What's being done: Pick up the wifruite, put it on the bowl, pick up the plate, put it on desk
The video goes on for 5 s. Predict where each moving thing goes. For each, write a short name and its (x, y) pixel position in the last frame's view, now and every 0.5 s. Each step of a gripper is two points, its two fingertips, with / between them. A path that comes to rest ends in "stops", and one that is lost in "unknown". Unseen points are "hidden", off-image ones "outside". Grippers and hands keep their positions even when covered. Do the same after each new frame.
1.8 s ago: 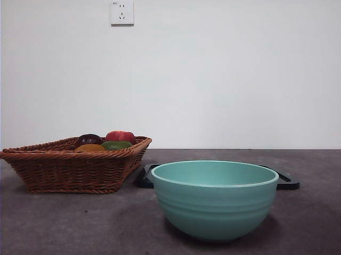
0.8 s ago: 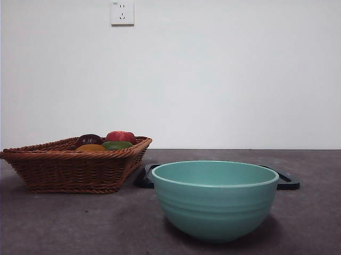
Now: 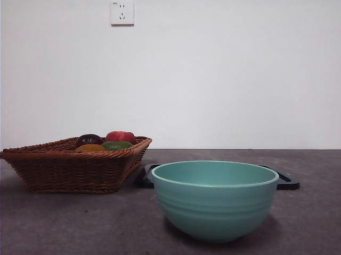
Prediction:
orange fruit: (90, 156) (90, 156) (90, 156) (90, 156) (90, 156) (87, 155) (78, 144) (112, 78) (160, 62) (207, 125) (213, 173)
left gripper: outside outside outside (18, 91)/(75, 66) (55, 131)/(107, 122) (61, 164)/(107, 162) (64, 147)/(98, 151) (92, 80)/(138, 83) (135, 65)/(193, 68) (181, 128)/(243, 137) (188, 177)/(244, 191)

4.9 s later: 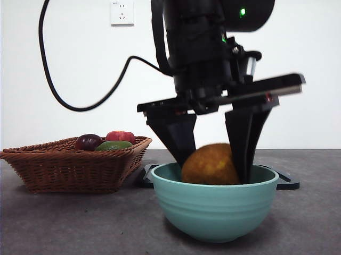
orange fruit: (212, 168) (215, 187) (219, 194) (220, 195) (220, 195) (220, 195) (220, 195) (218, 195) (209, 193) (208, 193) hidden
teal bowl: (215, 200) (215, 200) (215, 200) (215, 200) (215, 200) (215, 200) (215, 200) (215, 200) (215, 200) (214, 188) (206, 137)
left gripper: (188, 172)/(245, 187) (189, 190)/(244, 202) (191, 194)/(256, 197) outside outside outside outside outside outside outside outside
right gripper: outside outside outside outside outside outside outside (259, 135)/(323, 151) (240, 194)/(298, 198) (250, 184)/(258, 183) (239, 135)/(243, 135)

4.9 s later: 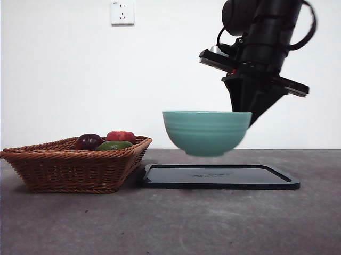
teal bowl: (207, 132) (205, 157) (208, 161) stops
left gripper: outside outside outside outside outside outside outside outside (159, 60)/(218, 35) (183, 107)/(236, 93) (185, 134)/(235, 123)
right gripper: (241, 130)/(246, 130) (231, 154)/(235, 154) (224, 150)/(258, 156) outside outside outside outside outside outside outside outside

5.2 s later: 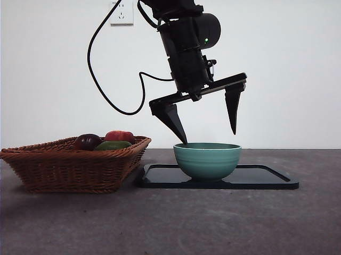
orange fruit: hidden hidden hidden hidden (209, 83) (196, 22) (132, 20) (44, 51) (66, 128) (78, 155) (81, 159)
left gripper: (186, 144)/(234, 134) (190, 151)/(231, 147) (190, 155)/(228, 154) (190, 147)/(220, 147) (195, 86)/(225, 82) outside outside (6, 55)/(50, 61) (50, 129)/(84, 133) (64, 156)/(94, 159) (62, 149)/(99, 148)

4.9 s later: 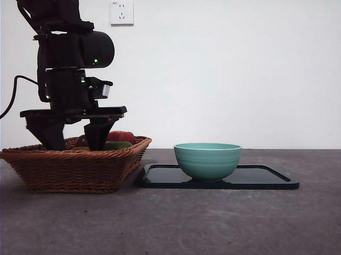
teal bowl: (208, 161) (208, 161) (208, 161) (208, 161) (208, 161) (208, 161) (208, 161) (205, 161) (204, 142) (219, 118) (231, 162)
left gripper: (62, 161)/(96, 163) (59, 101)/(110, 91) outside outside outside outside outside outside outside outside outside
right gripper: outside outside outside outside outside (225, 65)/(290, 82) (212, 130)/(264, 137) (212, 163)/(242, 169) (230, 145)/(235, 145) (248, 119)/(254, 119) (265, 166)/(273, 166)

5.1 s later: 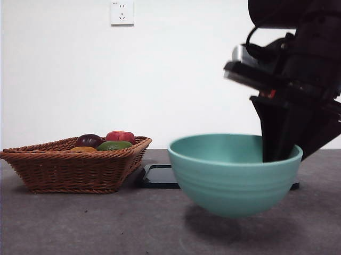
teal bowl: (235, 174) (230, 197) (231, 201) stops
right gripper: (270, 180)/(278, 180) (254, 197)/(290, 205) (268, 93)/(326, 105) outside outside outside outside outside outside outside outside

